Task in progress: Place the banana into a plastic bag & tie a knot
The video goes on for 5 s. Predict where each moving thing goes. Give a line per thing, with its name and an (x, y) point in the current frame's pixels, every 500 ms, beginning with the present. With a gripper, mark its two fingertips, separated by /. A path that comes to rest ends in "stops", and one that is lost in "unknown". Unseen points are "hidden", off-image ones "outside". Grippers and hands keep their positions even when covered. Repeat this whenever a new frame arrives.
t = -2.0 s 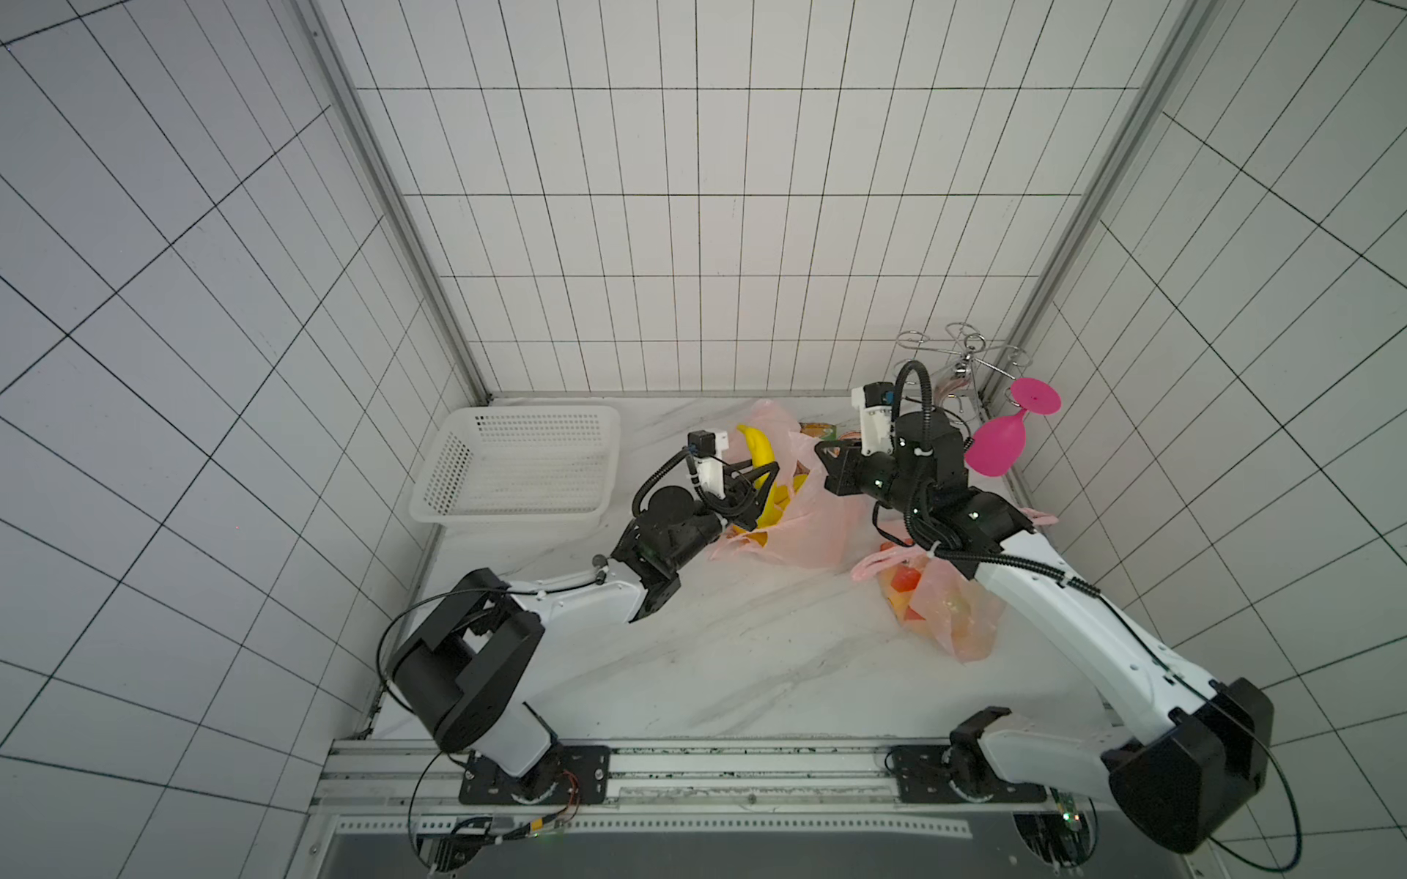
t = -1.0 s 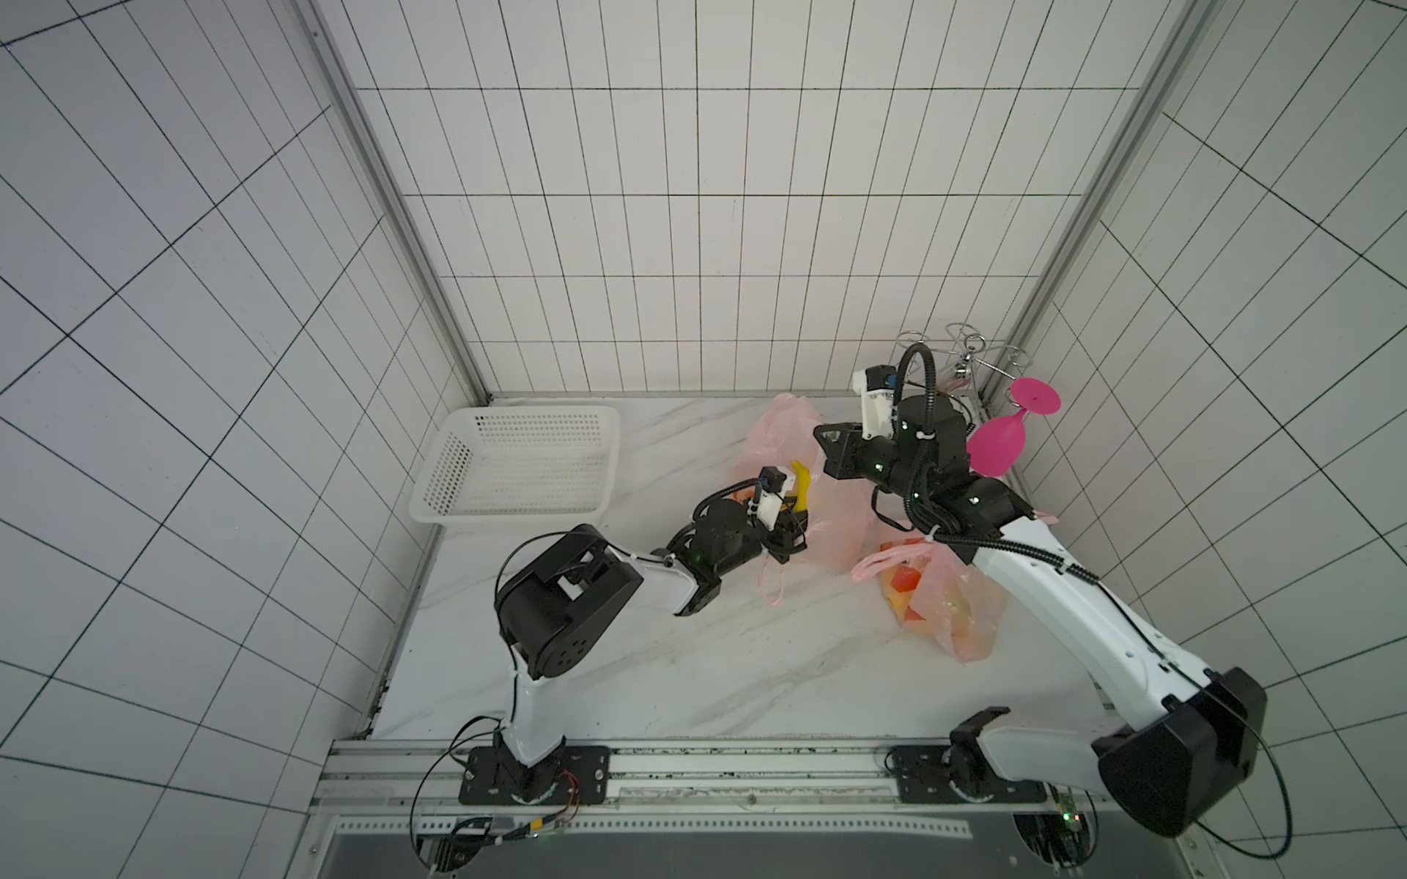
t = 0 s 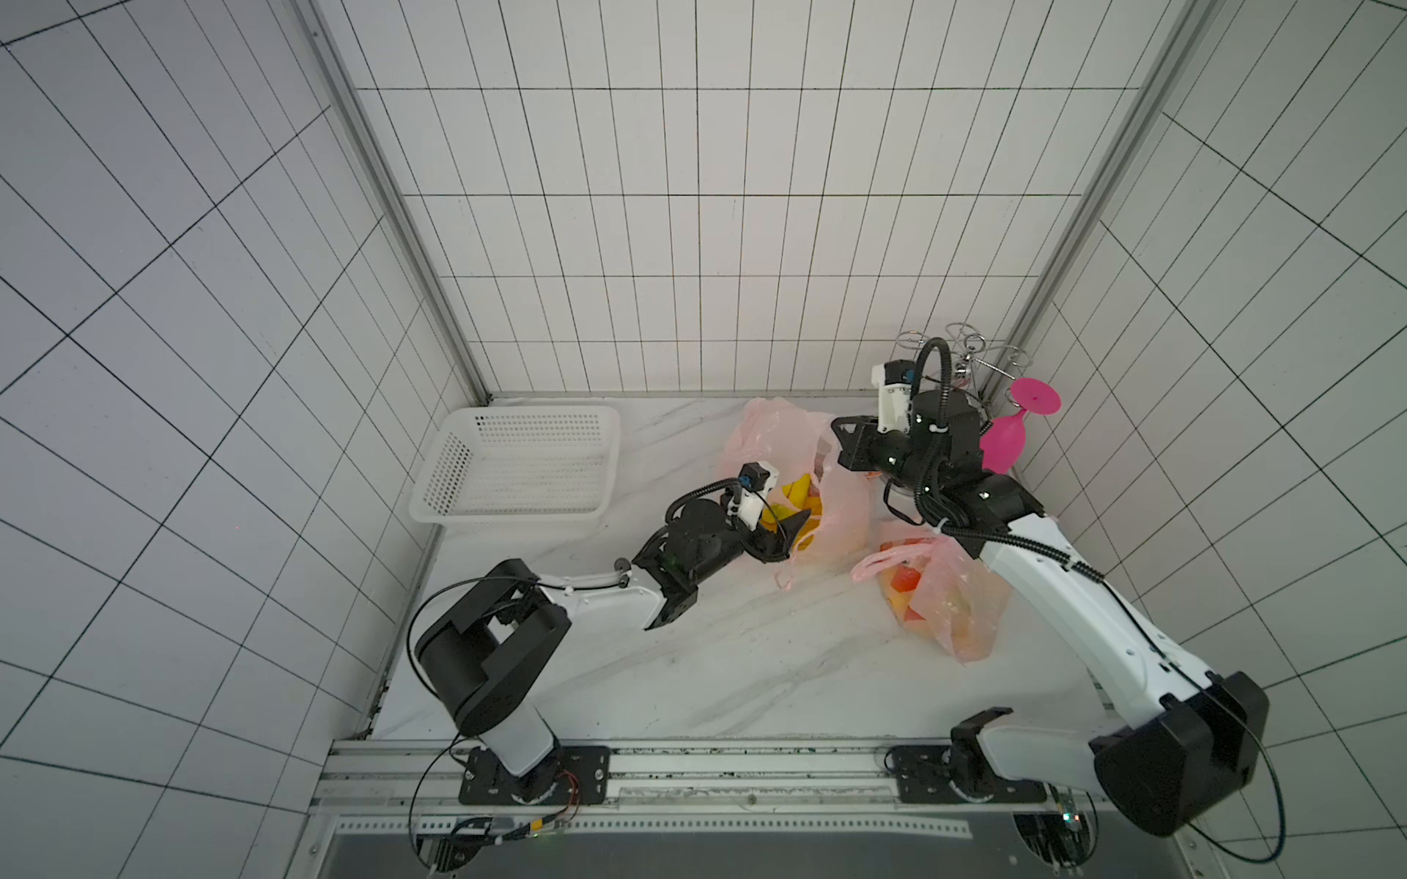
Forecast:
yellow banana bunch: (791, 512) (789, 511) (787, 505) (785, 505) (789, 514) (790, 518) (791, 516) (794, 514) (791, 519) (816, 534) (816, 555)
pink fruit-print plastic bag: (794, 488) (796, 487) (804, 486) (799, 486) (797, 497) (796, 500) (796, 501) (796, 501) (791, 503) (796, 511) (796, 527)
left gripper: (787, 503)/(809, 512) (781, 493)/(792, 532) (789, 469)/(814, 496) (765, 476)/(786, 495) (742, 476)/(746, 501) (745, 486)/(750, 497) (750, 490)/(754, 499) (752, 492)/(756, 501) (745, 497)/(750, 505) (729, 475)/(745, 487) (733, 454)/(783, 512)
right gripper: (831, 422)/(833, 429) (831, 422)/(833, 429) (831, 422)/(833, 428) (840, 420)/(842, 427) (825, 421)/(830, 434) (808, 462)/(823, 473) (769, 554)/(796, 536) (754, 541)/(776, 532) (776, 538)/(780, 538) (797, 481)/(801, 479) (791, 475)/(796, 470)

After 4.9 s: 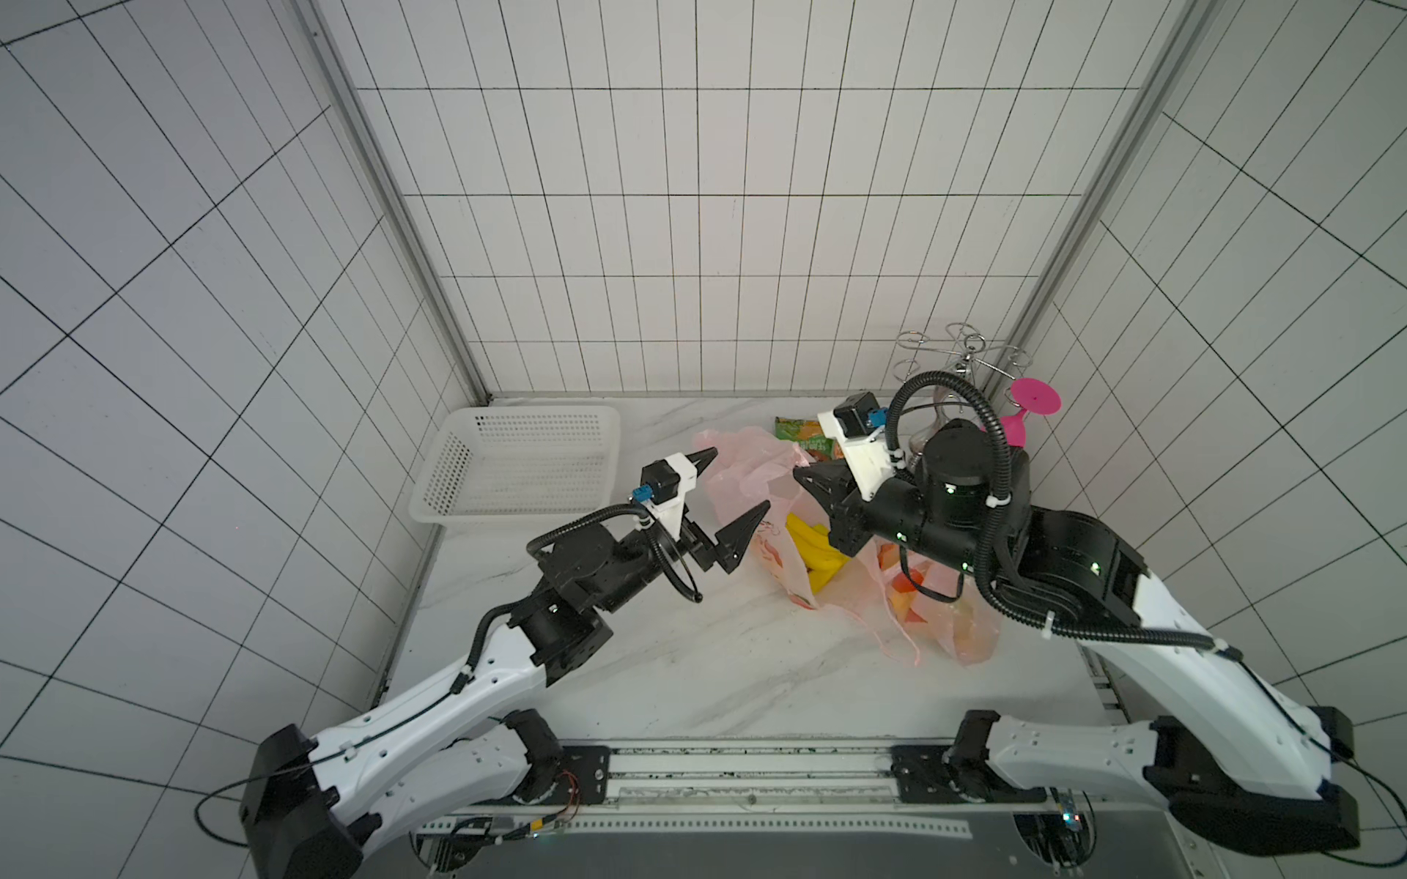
yellow banana bunch: (816, 554) (816, 558) (820, 568) (818, 573) (811, 574) (809, 576) (807, 576) (777, 583) (769, 585) (769, 585) hidden
pink fruit-print plastic bag: (796, 525) (798, 534) (801, 542) (800, 546) (796, 549) (798, 554) (794, 556) (768, 558) (761, 558) (761, 568) (762, 593)
left gripper: (717, 450)/(769, 503) (798, 466)/(838, 547) (811, 475)/(842, 522) (806, 471)/(838, 511) (800, 457)/(838, 501) (824, 477)/(840, 494) (805, 459)/(811, 468) (746, 449)/(754, 451) (729, 445)/(736, 445) (720, 449)/(727, 449) (699, 461)/(709, 461)
right gripper: (791, 472)/(796, 468) (791, 483)/(796, 479) (815, 469)/(818, 465) (822, 465)/(825, 461) (811, 472)/(816, 468) (813, 472)/(818, 466) (809, 477)/(811, 457) (828, 565)/(851, 565) (820, 636)/(846, 642) (820, 645)/(842, 650) (849, 572)/(863, 572)

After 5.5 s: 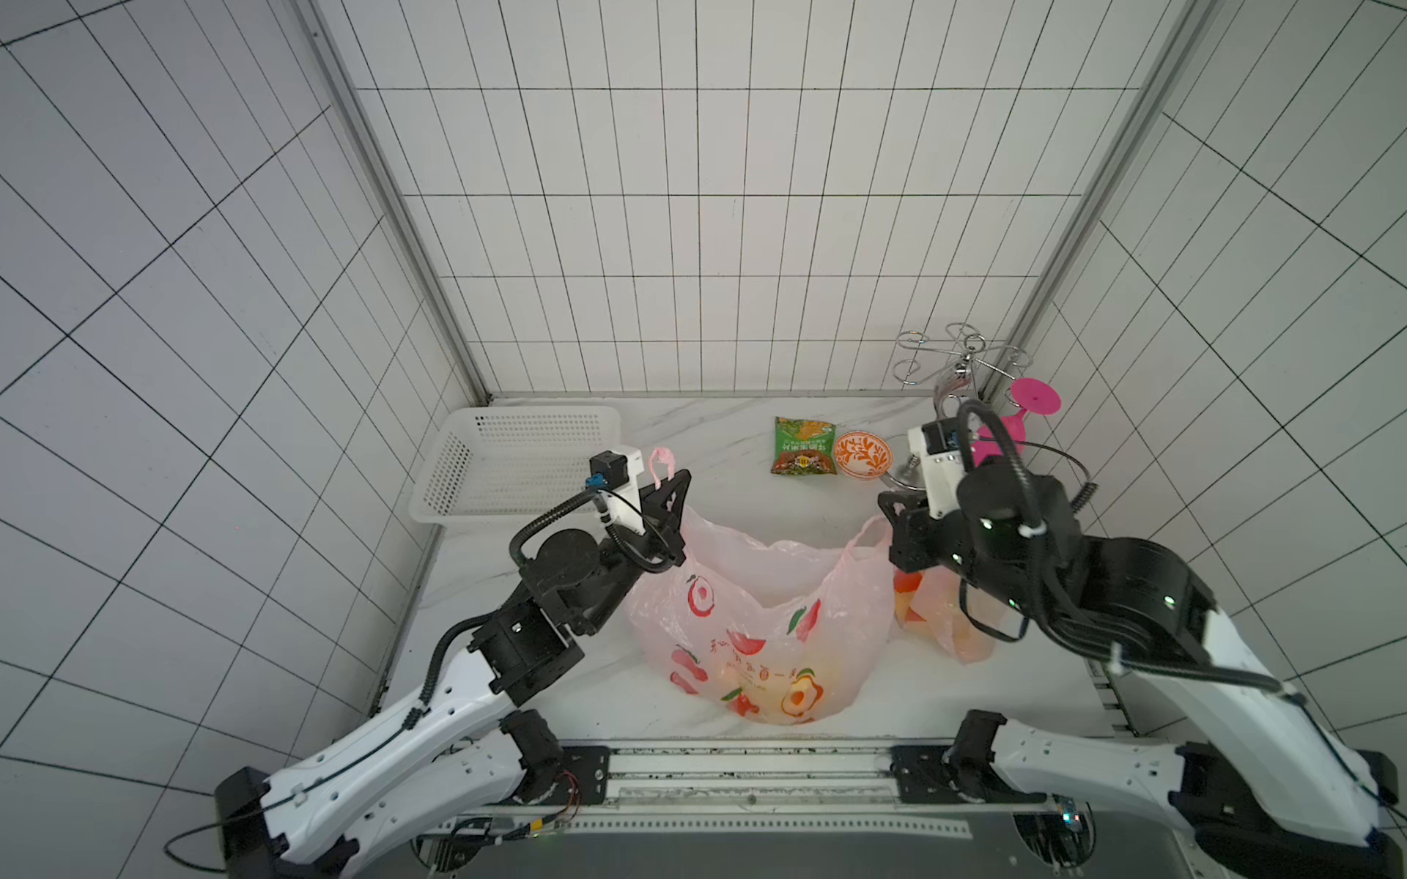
yellow banana bunch: hidden (750, 650) (743, 637) (741, 639) (740, 637) (748, 620) (752, 614) stops
pink fruit-print plastic bag: (763, 617) (741, 591) (745, 587) (745, 589) (743, 590) (746, 578) stops
left gripper: (679, 472)/(690, 472) (682, 453)/(690, 453) (761, 470)/(767, 472) (785, 496)/(789, 503) (794, 504)/(798, 513) (795, 508)/(800, 517) (797, 508)/(801, 520) (797, 507)/(802, 524) (784, 500)/(796, 515) (773, 494)/(793, 507) (771, 490)/(799, 505)
right gripper: (877, 499)/(884, 494) (840, 475)/(844, 470) (789, 488)/(794, 483) (784, 493)/(788, 489) (778, 499)/(783, 495) (777, 502)/(781, 498) (774, 509)/(778, 504) stops

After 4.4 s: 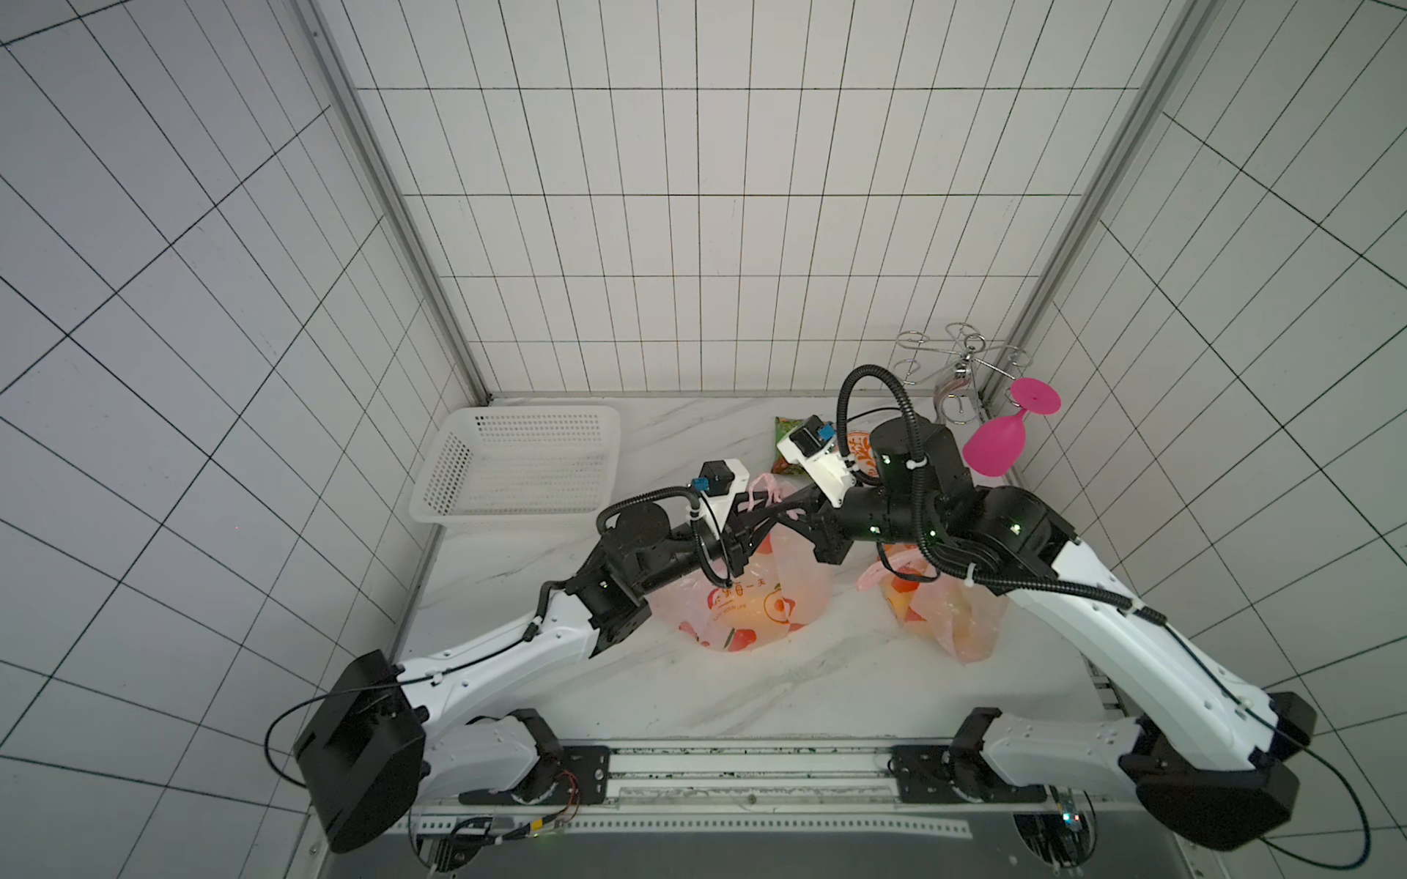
right gripper: (767, 512)/(772, 505) (767, 516)/(772, 508) (767, 520)/(772, 511) (764, 524)/(768, 512) (764, 530)/(767, 516) (785, 511)/(798, 494) (790, 502)/(809, 479) (784, 506)/(798, 485) (790, 507)/(796, 498) (804, 507)/(807, 500) (814, 513)/(816, 508)

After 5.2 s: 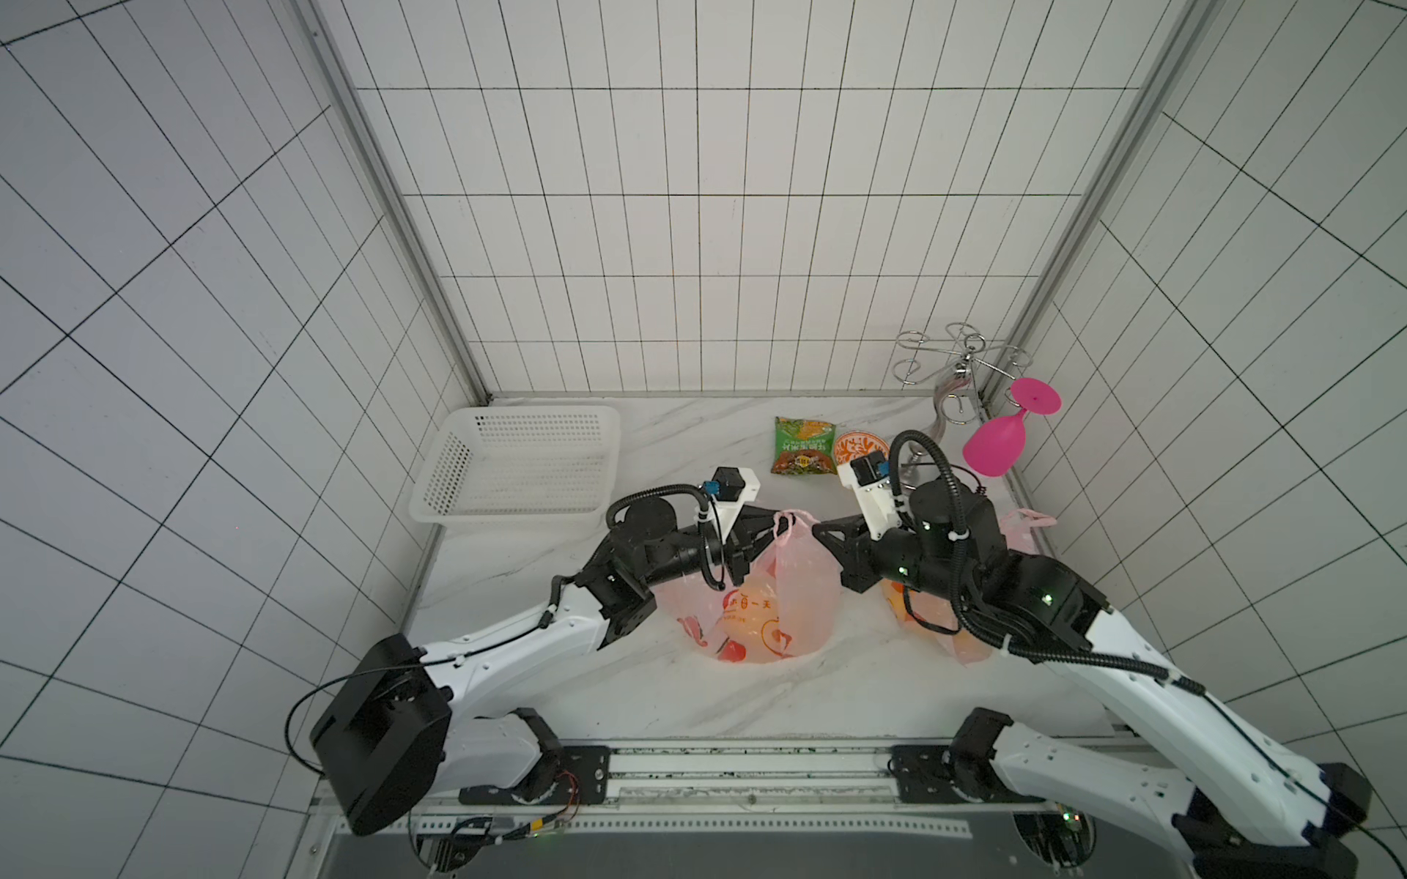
left gripper: (783, 512)/(791, 521) (776, 519)/(785, 525) (767, 514)/(774, 523) (764, 514)/(772, 525) (766, 512)/(772, 525) (774, 510)/(777, 525) (757, 523)/(767, 544) (710, 536)/(734, 558) (722, 511)/(730, 517) (734, 525)/(747, 541) (741, 530)/(747, 538)
right gripper: (811, 530)/(813, 525) (778, 554)/(780, 549) (761, 565)/(765, 560) (757, 552)/(761, 548) (767, 532)/(773, 524) (769, 540)/(776, 534) (756, 548)/(765, 538) stops

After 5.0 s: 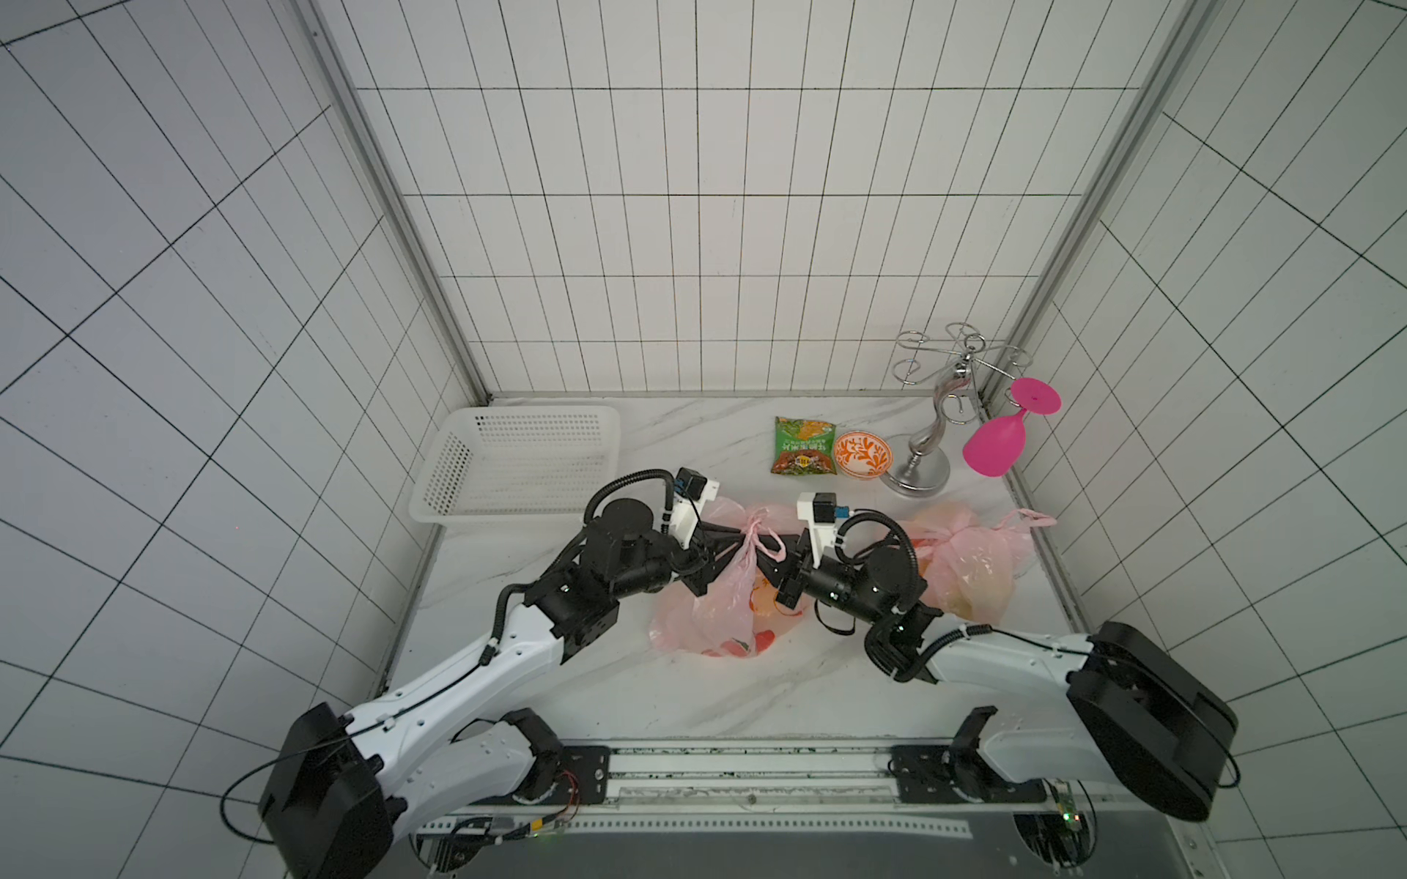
left gripper: (741, 530)/(747, 538) (743, 532)/(747, 536) (735, 528)/(738, 533) (734, 529)/(736, 533) (741, 535)/(744, 539) (736, 531)/(738, 535) (720, 521)/(722, 527) (724, 525)/(727, 531) (722, 519)/(740, 533) (744, 513)/(779, 540) (768, 511)/(786, 544)
right gripper: (752, 552)/(761, 534) (750, 552)/(763, 530) (763, 565)/(778, 536) (764, 593)/(781, 554) (761, 581)/(779, 544) (775, 562)/(782, 549) (791, 558)/(795, 552) (794, 558)/(798, 552) (789, 564)/(794, 557) (790, 550)/(795, 545) (789, 545)/(793, 539)

